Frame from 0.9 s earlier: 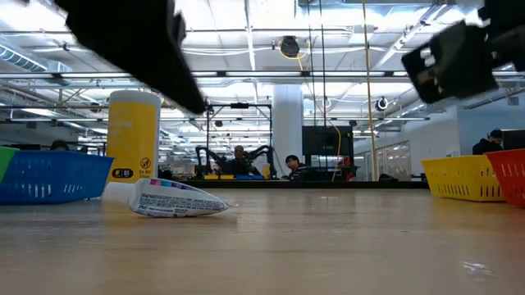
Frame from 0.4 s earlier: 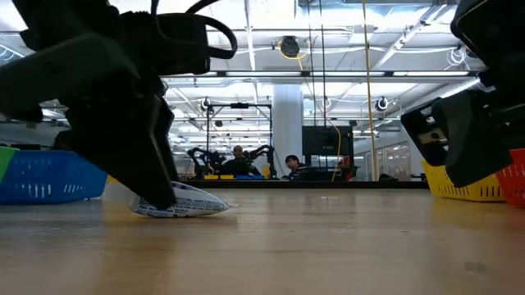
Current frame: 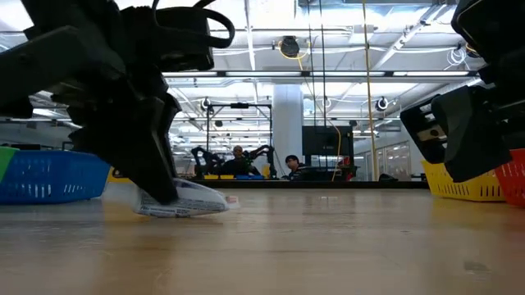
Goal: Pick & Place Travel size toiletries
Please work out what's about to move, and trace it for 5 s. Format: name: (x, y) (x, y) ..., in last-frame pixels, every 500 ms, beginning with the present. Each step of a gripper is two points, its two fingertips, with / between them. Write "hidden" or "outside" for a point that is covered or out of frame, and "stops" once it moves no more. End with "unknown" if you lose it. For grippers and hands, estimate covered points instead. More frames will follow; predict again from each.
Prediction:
small white toothpaste tube: (170, 197) (90, 100) hidden hidden hidden hidden hidden hidden hidden hidden hidden
robot's left gripper: (173, 200)/(172, 201) (88, 102)/(87, 103) (28, 136)/(14, 144) (103, 111)/(110, 117) (212, 36)/(223, 21) (250, 66)/(260, 57) (283, 66)/(290, 60) (292, 61)/(297, 54) (292, 61)/(297, 54) (253, 49)/(256, 40) (166, 40)/(161, 31)
robot's right gripper: outside/(460, 175) outside/(460, 175) outside/(462, 176) (492, 87)/(437, 109) outside (487, 21)/(484, 23) (471, 39)/(471, 39) (415, 73)/(415, 73) (412, 76)/(412, 76) stops

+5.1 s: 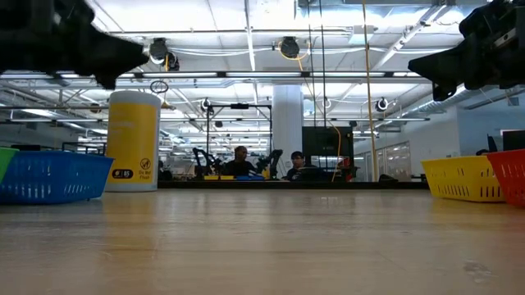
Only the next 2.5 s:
robot's left gripper: (153, 52)/(147, 44) (132, 84)/(125, 78) (130, 74)/(122, 69) (132, 71)/(125, 66) stops

